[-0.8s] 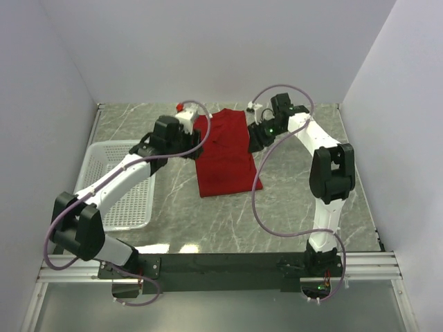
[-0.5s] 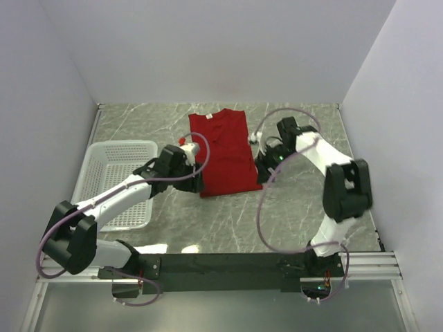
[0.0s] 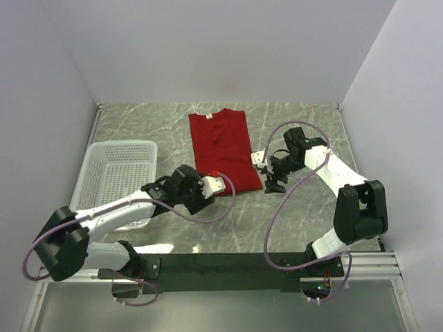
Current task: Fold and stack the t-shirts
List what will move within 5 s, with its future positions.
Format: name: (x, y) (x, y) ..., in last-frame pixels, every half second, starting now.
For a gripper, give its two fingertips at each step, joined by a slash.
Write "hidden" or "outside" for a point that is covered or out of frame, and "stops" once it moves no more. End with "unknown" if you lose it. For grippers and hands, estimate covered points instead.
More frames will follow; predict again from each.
red t-shirt: (224, 154) (224, 154) (224, 154) (224, 154) (232, 170) (239, 180) (239, 174) (239, 167) stops
robot's left gripper: (200, 191)/(205, 205) (204, 193)/(206, 205) (207, 190)/(208, 195) (207, 192)/(207, 194) (209, 201)/(209, 201) (216, 222)/(216, 222) (216, 168)/(216, 168) (214, 152)/(214, 152) (209, 142)/(216, 149) (203, 135)/(211, 137) (221, 154)/(221, 154)
robot's right gripper: (265, 192)/(262, 175) (264, 193)/(261, 177) (258, 195)/(255, 181) (256, 190)/(255, 182) (260, 194)/(260, 194) (270, 214)/(270, 214) (263, 166)/(263, 166) (261, 147)/(261, 147) (259, 142)/(263, 139) (257, 139)/(257, 139) (253, 151)/(253, 151)

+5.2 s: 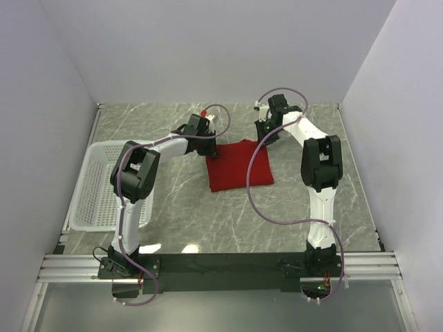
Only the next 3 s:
red t-shirt: (239, 165) (239, 165) (239, 165) (267, 161) (301, 155) (316, 152) (316, 152)
robot's left gripper: (217, 155)/(217, 155) (186, 130)/(206, 131) (161, 156)/(182, 153) (158, 163)/(179, 159) (161, 168)/(181, 164) (153, 157)/(176, 154) (135, 154)/(159, 147)
robot's right gripper: (258, 148)/(258, 148) (257, 151)/(272, 150) (257, 157)/(266, 158) (274, 157)/(274, 157) (333, 147)/(333, 147) (331, 143)/(343, 143) (319, 126)/(343, 124)

